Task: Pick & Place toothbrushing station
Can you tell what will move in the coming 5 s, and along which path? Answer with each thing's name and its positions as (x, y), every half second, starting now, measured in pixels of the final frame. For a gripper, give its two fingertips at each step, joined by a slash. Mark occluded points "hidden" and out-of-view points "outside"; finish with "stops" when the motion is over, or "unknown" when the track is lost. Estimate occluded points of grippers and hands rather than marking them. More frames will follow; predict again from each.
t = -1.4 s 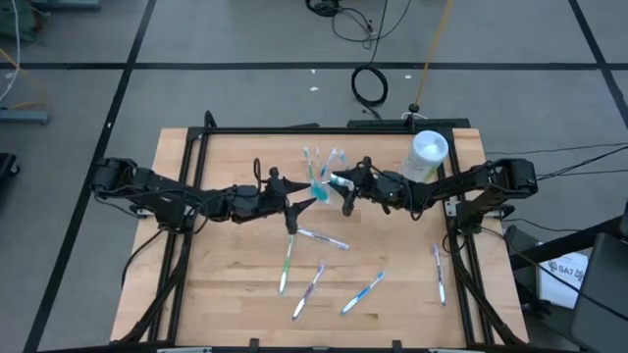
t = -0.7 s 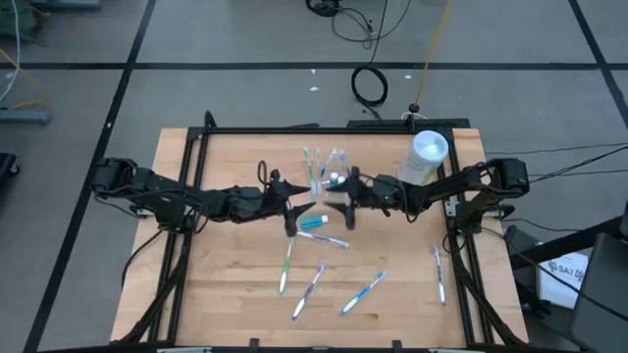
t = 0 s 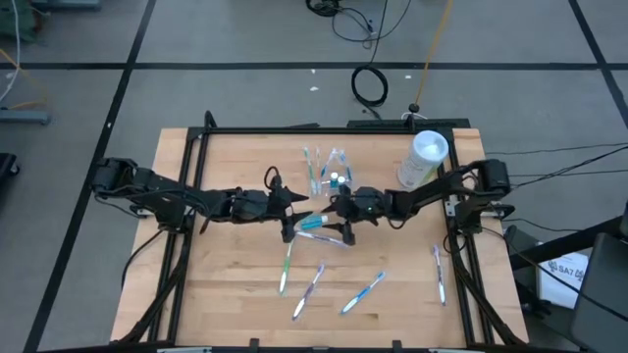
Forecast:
small teal bottle with white cap: (314, 222) (314, 222) (314, 222) (314, 222) (313, 222) (311, 223) (312, 220) (321, 200) (329, 183) stops
robot's left gripper: (309, 198)/(312, 212) (308, 199)/(311, 213) (308, 199)/(311, 213) (308, 200)/(311, 213) (308, 200)/(311, 213) (308, 200)/(311, 214) (307, 200)/(310, 214) (301, 198)/(305, 212) (276, 174)/(284, 187) stops
robot's right gripper: (321, 226)/(321, 213) (323, 225)/(323, 213) (324, 226)/(323, 214) (321, 226)/(320, 213) (321, 227)/(320, 214) (321, 227)/(320, 215) (320, 224)/(320, 218) (329, 210)/(328, 205) (342, 177)/(339, 173) stops

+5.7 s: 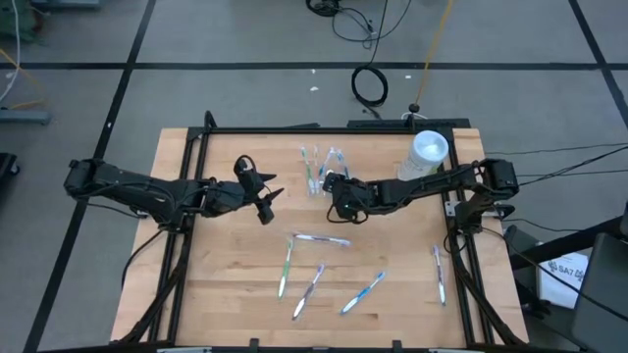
lavender and white toothbrush: (322, 239) (322, 239) (322, 239) (322, 239) (322, 239) (324, 230) (328, 214) (340, 188) (348, 177) (356, 179) (354, 179)
green and white toothbrush: (286, 269) (286, 269) (286, 269) (286, 269) (286, 269) (285, 275) (284, 285) stops
robot's right gripper: (341, 181)/(333, 177) (336, 194)/(333, 187) (340, 246)/(340, 235) (339, 251)/(340, 237) (341, 247)/(342, 234) (342, 242)/(342, 238) (347, 218)/(347, 215) (359, 186)/(359, 183) (380, 164)/(379, 163) (383, 164)/(382, 163) (379, 163)/(377, 162)

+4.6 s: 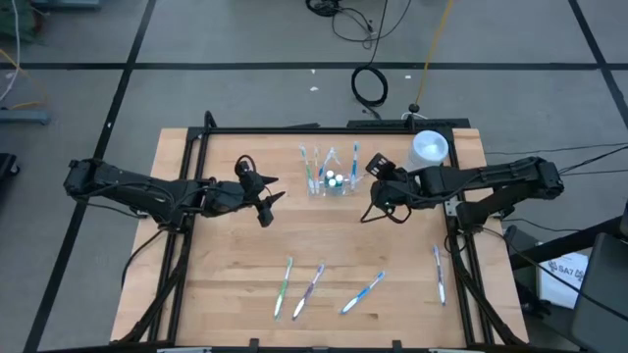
small teal bottle with white cap: (332, 185) (328, 185) (325, 184) (324, 184) (323, 184) (322, 184) (320, 184) stops
clear plastic toothbrush holder: (332, 185) (329, 185) (326, 184) (325, 184) (324, 184) (323, 184) (321, 184) stops
robot's left gripper: (279, 179)/(285, 192) (279, 179)/(285, 192) (279, 179)/(285, 192) (279, 179)/(286, 192) (279, 181)/(286, 192) (280, 182)/(286, 193) (280, 182)/(286, 194) (280, 182)/(286, 194) (285, 200)/(289, 212) (286, 249)/(291, 259) (287, 264)/(293, 273)
robot's right gripper: (383, 166)/(381, 165) (376, 165)/(374, 164) (367, 170)/(365, 169) (364, 169)/(360, 165) (364, 162)/(363, 157) (355, 168)/(353, 163) (359, 164)/(357, 158) (356, 174)/(354, 164) (338, 201)/(342, 187) (335, 208)/(337, 193) (333, 201)/(336, 186)

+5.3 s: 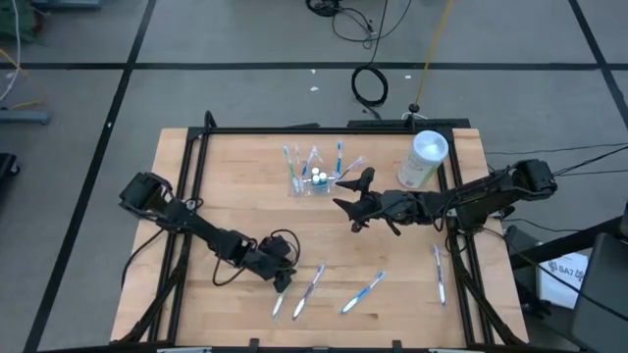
green and white toothbrush: (285, 287) (272, 271) (283, 221) (294, 172) (300, 156) (303, 163) (304, 167) stops
robot's left gripper: (286, 262)/(291, 270) (289, 262)/(289, 262) (295, 212)/(295, 212) (295, 151)/(295, 151) (305, 142)/(305, 142) (304, 155)/(304, 156) (303, 159)/(306, 161) (292, 163)/(303, 170) (301, 179)/(309, 192) (307, 192)/(312, 205) (303, 184)/(307, 198)
robot's right gripper: (333, 198)/(336, 183) (333, 199)/(336, 183) (335, 202)/(339, 186) (335, 202)/(339, 186) (335, 202)/(339, 186) (336, 203)/(340, 187) (337, 203)/(340, 188) (337, 203)/(340, 188) (334, 214)/(336, 198) (332, 245)/(328, 229) (323, 277)/(317, 262)

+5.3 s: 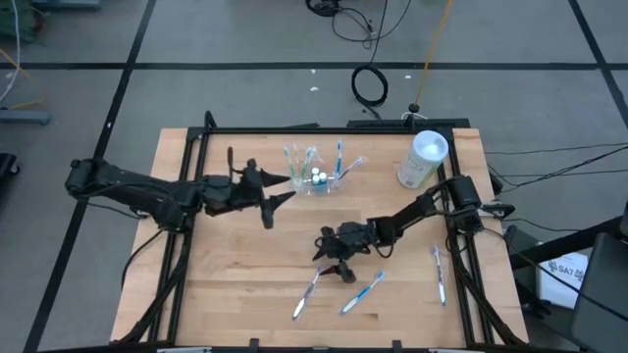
dark purple and white toothbrush: (309, 291) (309, 286) (308, 281) (308, 276) (325, 231) (341, 186) (343, 167) (332, 172) (330, 173) (333, 175) (335, 175)
robot's left gripper: (291, 178)/(296, 192) (284, 185)/(289, 198) (284, 184)/(289, 198) (284, 184)/(289, 197) (280, 174)/(287, 188) (278, 166)/(285, 179) stops
robot's right gripper: (319, 275)/(313, 261) (322, 277)/(317, 265) (321, 273)/(319, 268) (325, 266)/(323, 263) (351, 220)/(349, 216) (368, 162)/(366, 160) (363, 158)/(361, 156) (344, 164)/(342, 163) (340, 163)/(335, 161) (345, 159)/(340, 154) (359, 164)/(358, 158)

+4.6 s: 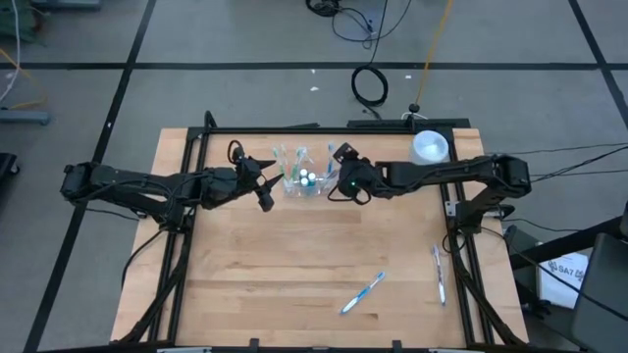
blue and white toothbrush: (363, 292) (363, 292) (363, 292) (363, 292) (363, 292) (363, 293) (360, 285) (332, 262) (319, 253) (311, 244) (308, 239)
robot's left gripper: (276, 161)/(284, 174) (278, 164)/(285, 176) (278, 164)/(285, 176) (278, 164)/(285, 176) (280, 167)/(287, 179) (281, 171)/(287, 183) (281, 172)/(287, 185) (285, 183)/(290, 194) (298, 214)/(301, 224) (313, 228)/(316, 237) (316, 229)/(319, 238)
robot's right gripper: (348, 158)/(344, 154) (360, 167)/(360, 161) (357, 223)/(356, 215) (363, 275)/(358, 261) (373, 294)/(367, 282) (374, 290)/(369, 279) (372, 285)/(371, 283) (343, 254)/(343, 253) (326, 239)/(326, 239) (324, 233)/(324, 233) (320, 222)/(320, 222)

